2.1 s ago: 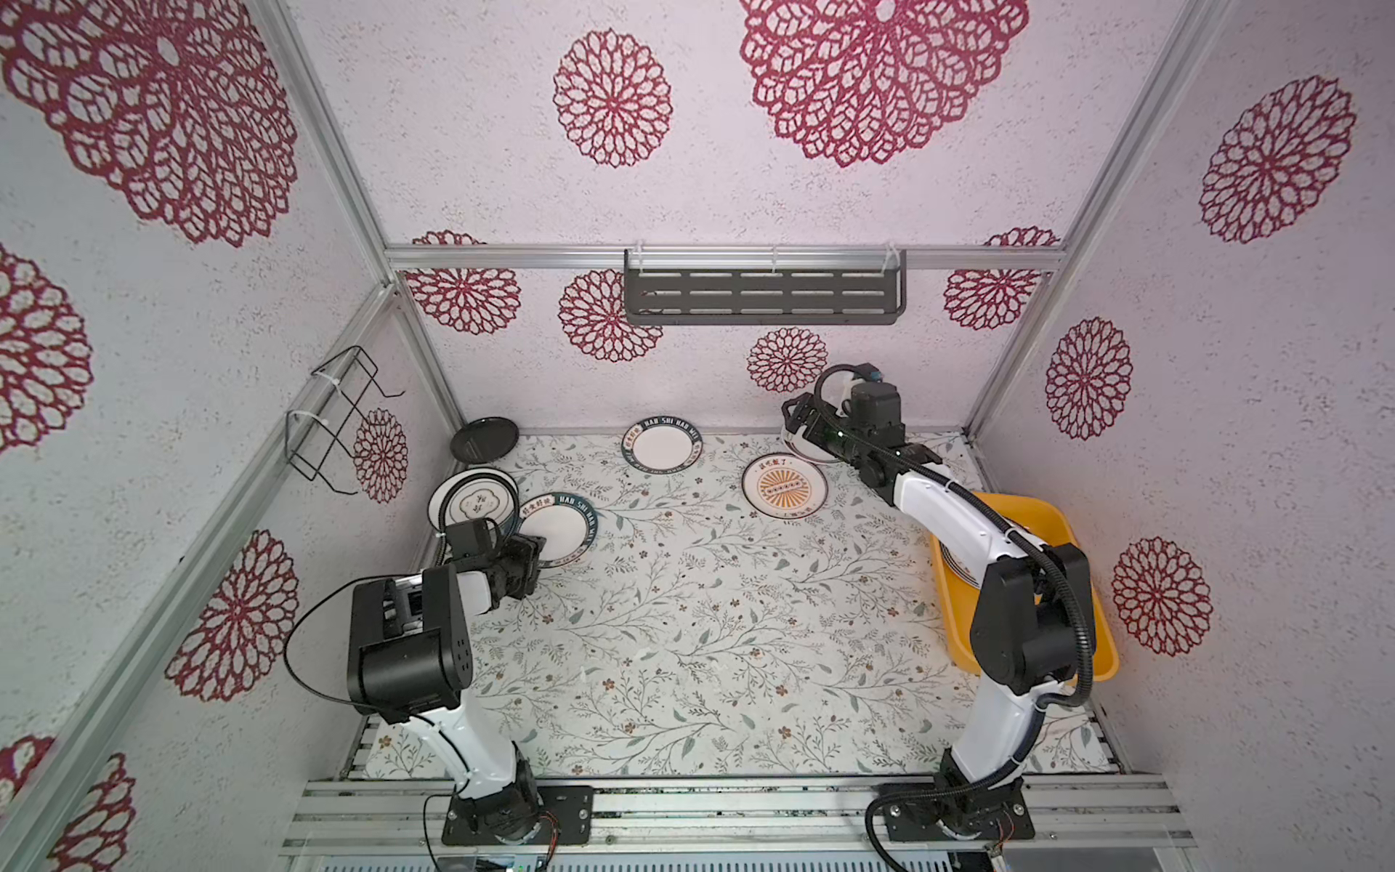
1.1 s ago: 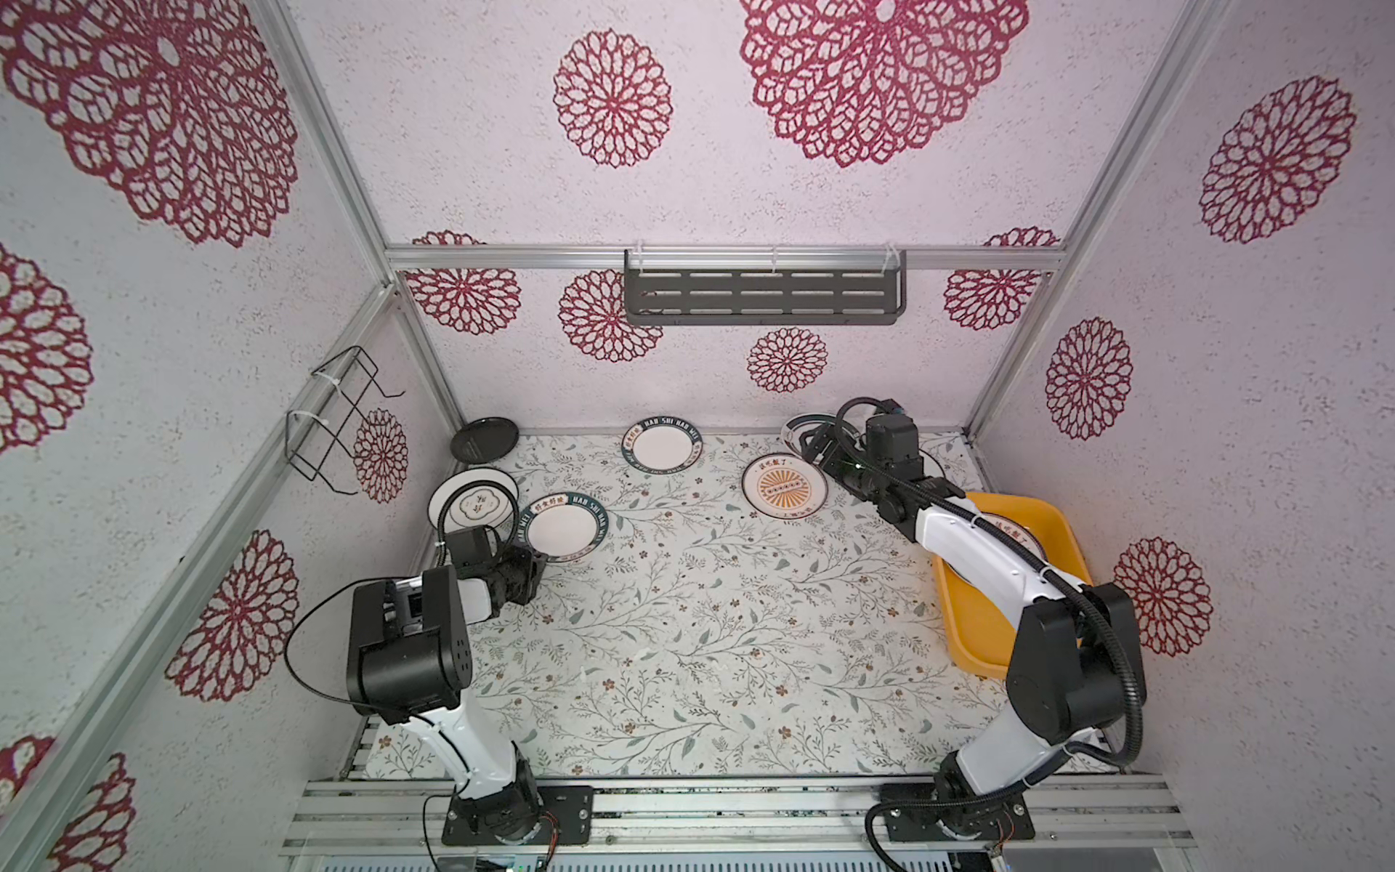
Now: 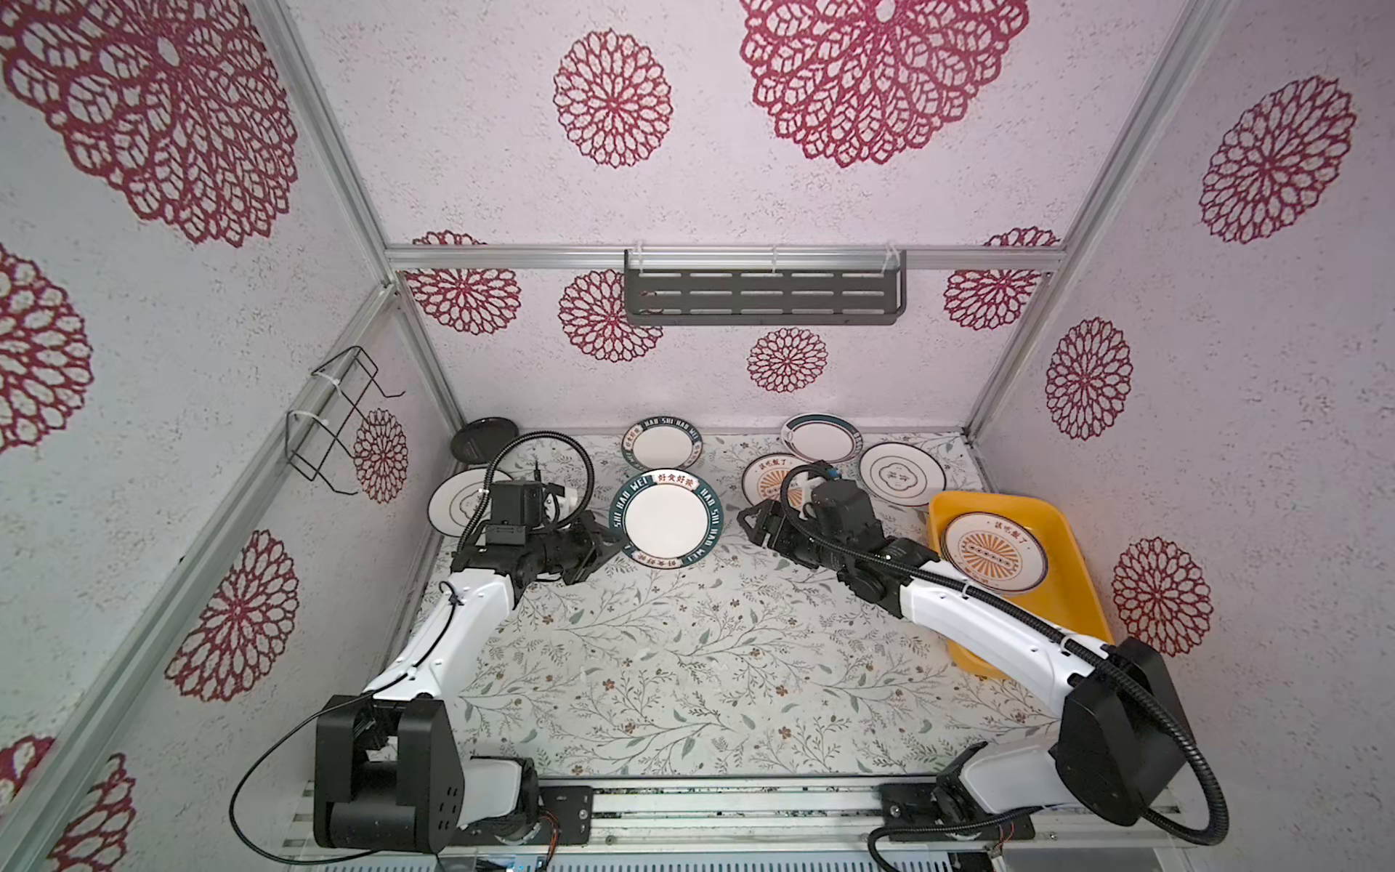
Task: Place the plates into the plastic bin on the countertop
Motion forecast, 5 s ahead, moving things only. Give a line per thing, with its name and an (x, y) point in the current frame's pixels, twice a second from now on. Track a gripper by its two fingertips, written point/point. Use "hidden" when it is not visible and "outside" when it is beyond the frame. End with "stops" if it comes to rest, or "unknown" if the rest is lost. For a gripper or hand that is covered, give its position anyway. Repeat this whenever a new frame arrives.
white plate with green lettered rim: (665, 519) (695, 517) (697, 521) (776, 510) (854, 499) (937, 508) (988, 531) (996, 545) stops
robot's left gripper: (628, 542)/(630, 540) (652, 535)/(654, 533) (650, 539)/(662, 525) (633, 519)/(667, 491) (639, 506)/(672, 480) (643, 486)/(676, 461) (649, 466)/(680, 441) (651, 468)/(679, 439) (648, 463)/(675, 433) (646, 466)/(673, 435) (640, 478)/(669, 448)
robot's right gripper: (741, 517)/(771, 531) (741, 516)/(755, 523) (749, 517)/(749, 517) (790, 530)/(790, 530) (890, 509)/(891, 510) (983, 523)/(983, 525) (1035, 561)/(1035, 562) (1033, 572)/(1033, 573) (1035, 567)/(1035, 568) (1031, 564)/(1034, 576) (1026, 546)/(1038, 585)

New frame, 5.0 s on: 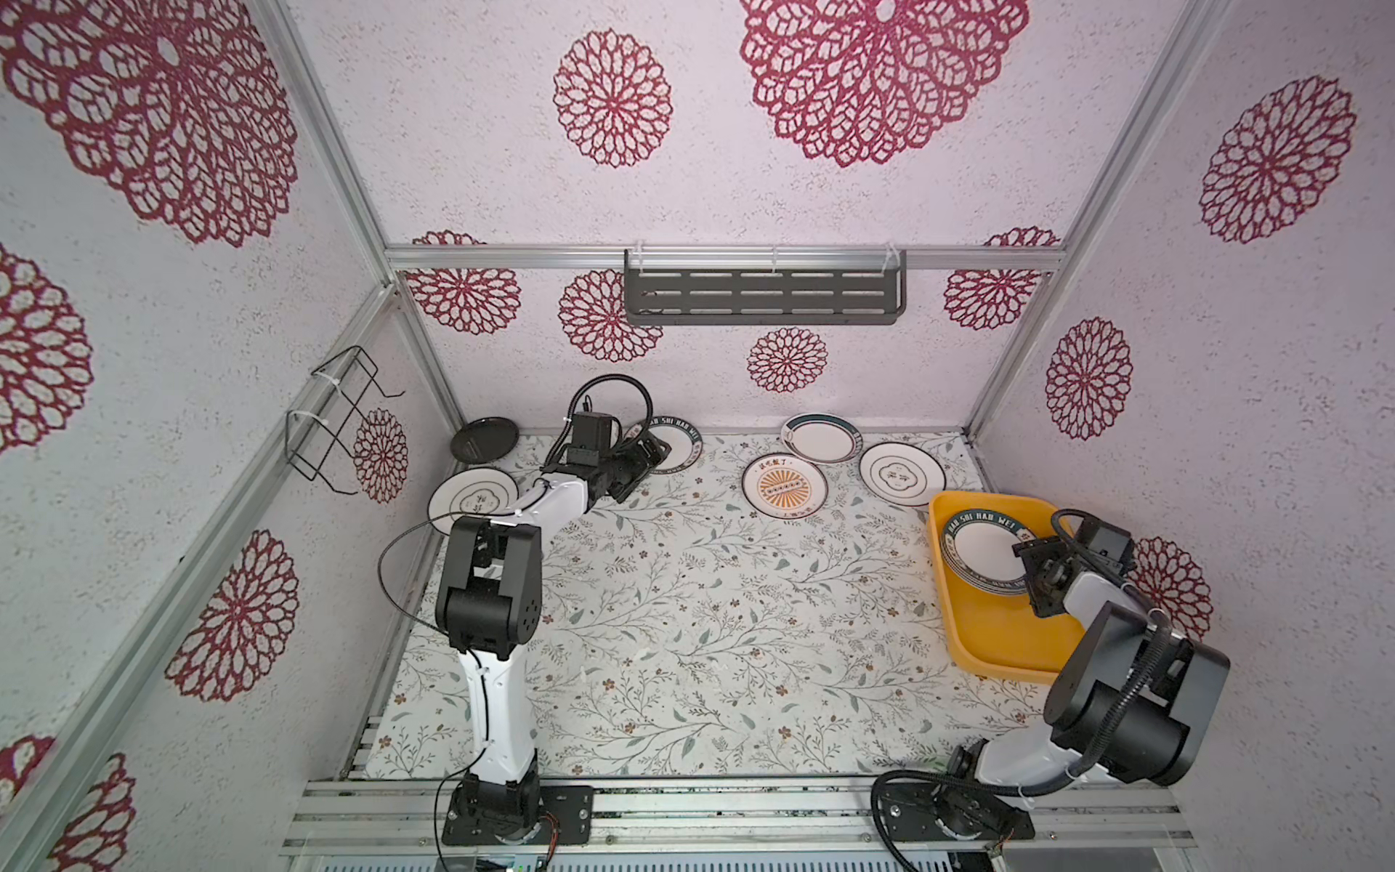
orange sunburst plate: (785, 484) (785, 484) (785, 484) (785, 484) (785, 484) (785, 484) (784, 485) (783, 488) (794, 503) (818, 506) (842, 510)
robot's left gripper: (640, 478)/(669, 448) (628, 490)/(661, 462) (617, 520)/(655, 496) (619, 505)/(658, 483) (614, 475)/(651, 451) (613, 471)/(649, 445) (612, 469)/(648, 443) (619, 471)/(653, 446) (642, 501)/(675, 477) (680, 522)/(716, 507) (715, 531)/(753, 523)
robot's right gripper: (1026, 546)/(1038, 585) (994, 517)/(1020, 564) (905, 522)/(937, 560) (839, 505)/(865, 532) (819, 495)/(835, 514) (817, 487)/(827, 502) (817, 493)/(818, 494) (816, 494)/(817, 495) (827, 520)/(828, 521) (855, 537)/(856, 538) (878, 536)/(878, 537)

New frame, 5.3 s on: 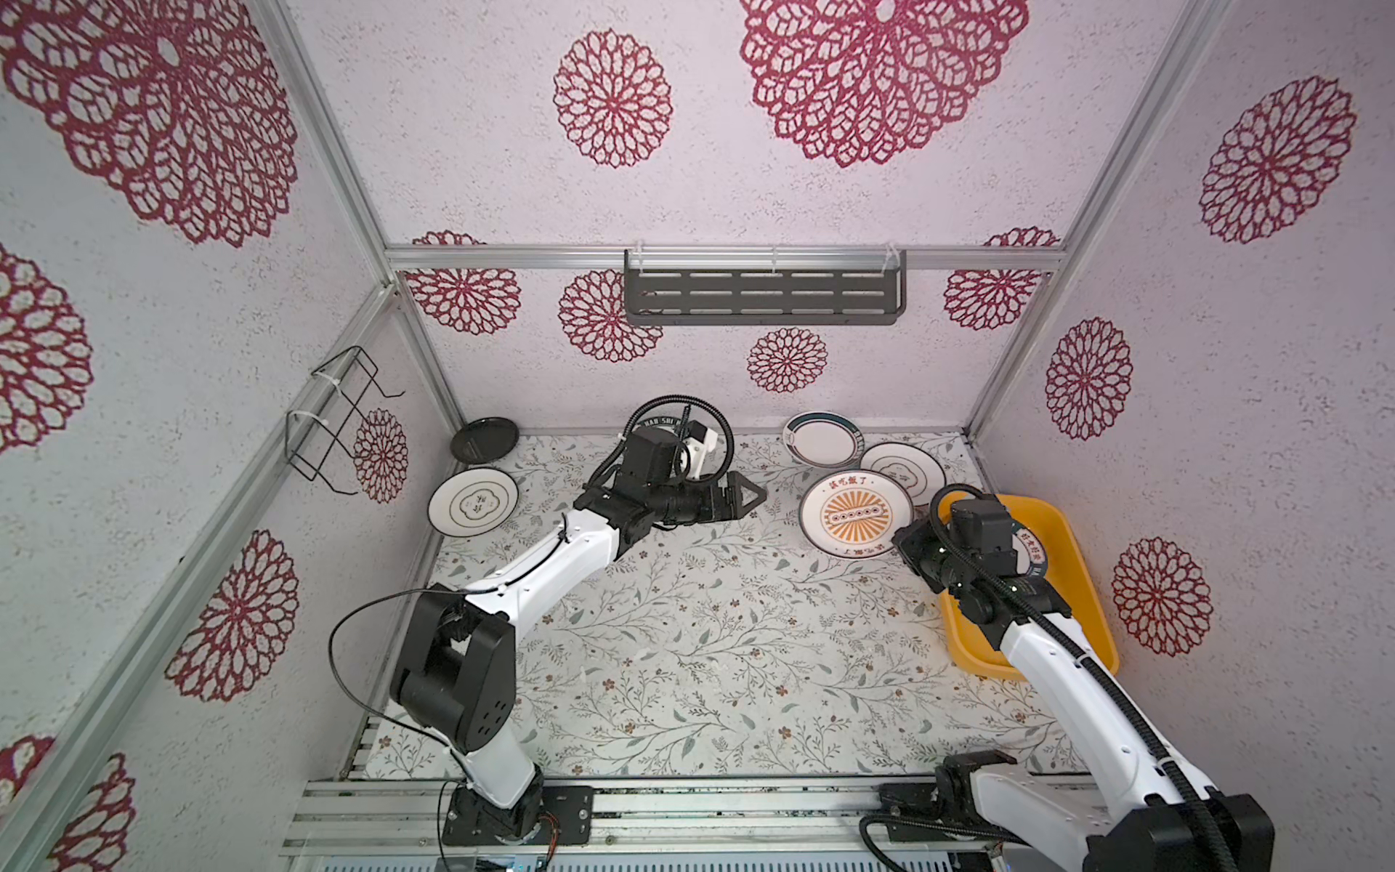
orange sunburst plate: (857, 512) (927, 514) (976, 528) (998, 547) stops
robot's left gripper: (728, 503)/(766, 497) (736, 488)/(774, 481) (737, 475)/(776, 466) (727, 472)/(762, 456) (721, 465)/(754, 446) (716, 462)/(749, 442) (714, 468)/(747, 446) (706, 481)/(740, 459) (684, 495)/(721, 474) (658, 525)/(698, 506) (637, 551)/(681, 534)
robot's right gripper: (899, 531)/(899, 532) (962, 536)/(963, 537) (1022, 552)/(1023, 554) (1032, 570)/(1032, 571) (1033, 574)/(1033, 575) (1031, 566)/(1031, 569) (1027, 550)/(1034, 576) (1031, 531)/(1046, 575) (1000, 520)/(1026, 568) (969, 532)/(999, 578) (942, 546)/(970, 588)

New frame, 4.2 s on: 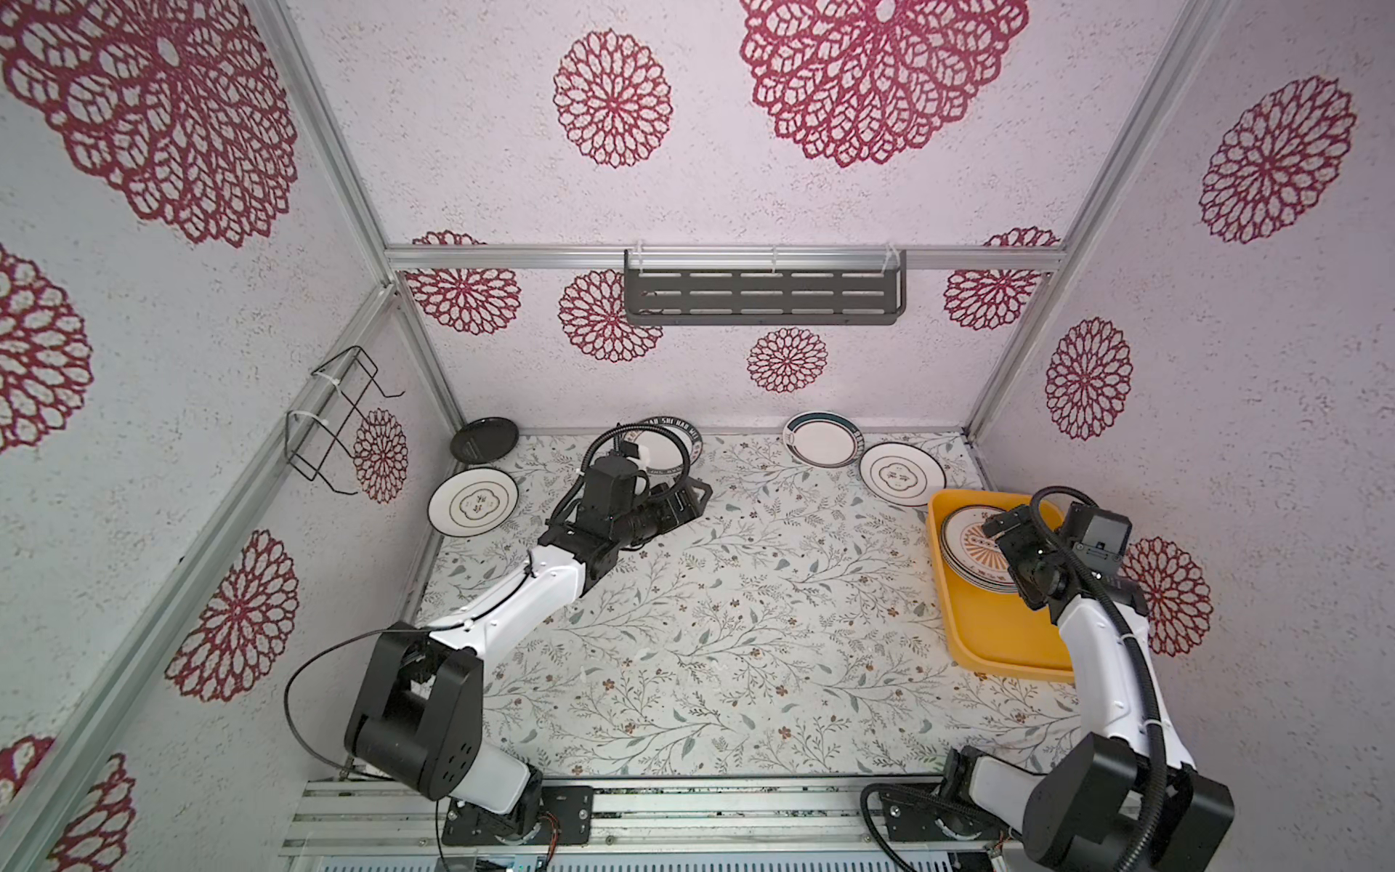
robot's left gripper: (673, 511)/(711, 490) (649, 538)/(690, 520) (632, 554)/(677, 537) (615, 508)/(658, 486) (603, 488)/(643, 463) (602, 482)/(639, 456) (605, 467)/(640, 440) (602, 467)/(636, 439) (601, 458)/(634, 429) stops
robot's right gripper: (990, 519)/(1018, 566) (960, 538)/(990, 583) (927, 539)/(955, 581) (887, 496)/(913, 535) (871, 474)/(889, 512) (874, 470)/(884, 508) (875, 475)/(882, 514) (877, 478)/(879, 515) (887, 473)/(886, 508) (890, 472)/(888, 500) (892, 474)/(889, 495)

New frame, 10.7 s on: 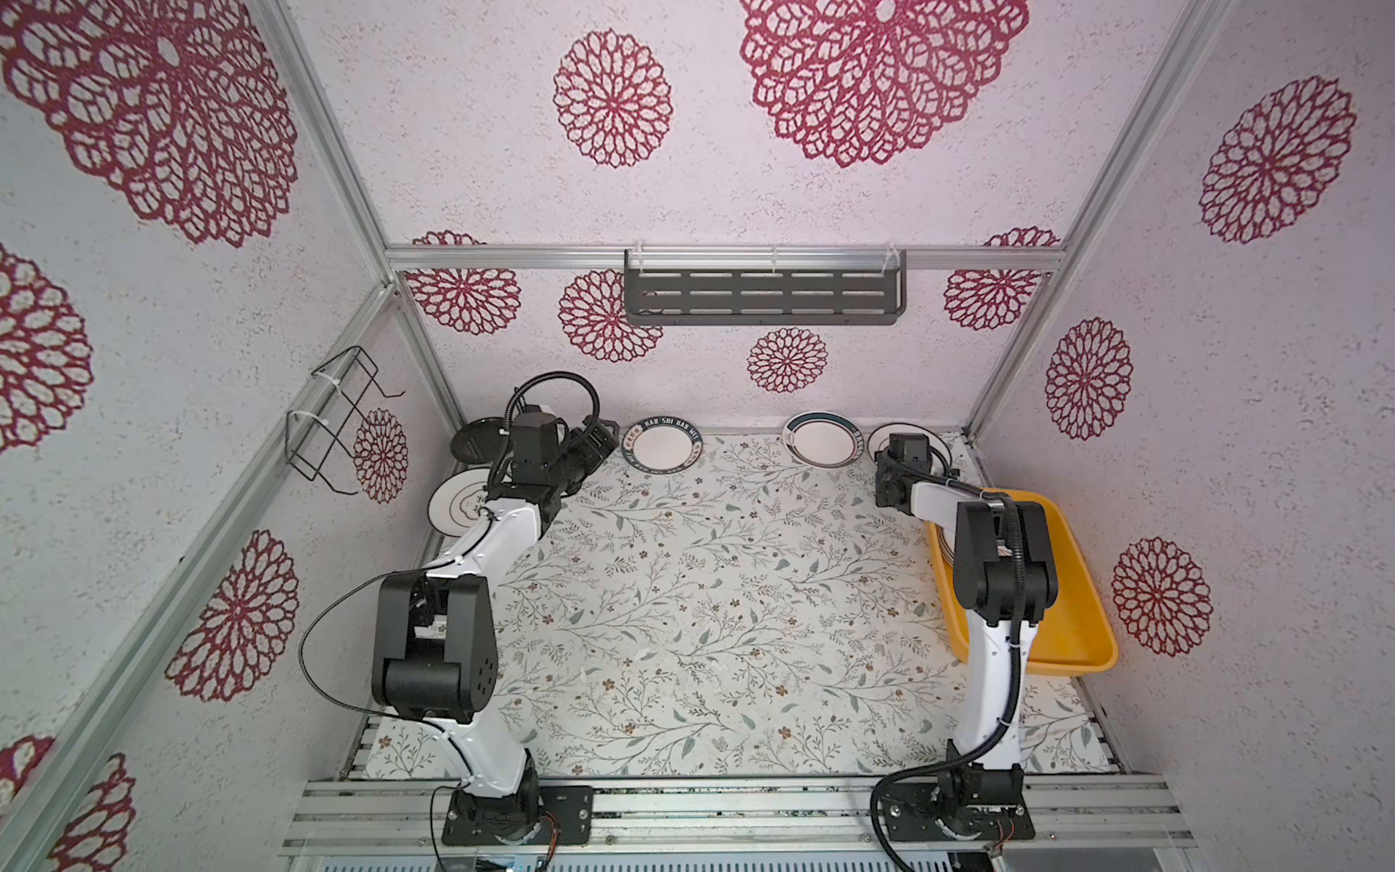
white plate with thin black rings: (909, 451) (909, 451) (909, 451) (909, 451) (907, 449) (901, 444) (897, 443) (896, 443) (891, 437) (908, 447) (946, 484)
robot's left gripper: (588, 459)/(616, 426) (587, 460)/(615, 426) (587, 459)/(615, 426) (585, 467)/(611, 432) (578, 468)/(603, 432) (574, 464)/(598, 429) (574, 465)/(598, 429) (577, 465)/(601, 430) (584, 460)/(612, 428) (651, 487)/(688, 470) (696, 513)/(739, 508)
robot's right gripper: (889, 453)/(888, 482) (891, 455)/(888, 475) (892, 458)/(890, 469) (901, 450)/(899, 476) (900, 462)/(897, 482) (895, 466)/(894, 467) (897, 465)/(897, 465) (899, 456)/(899, 457) (896, 454)/(896, 454) (923, 470)/(923, 471) (982, 527)/(982, 528)

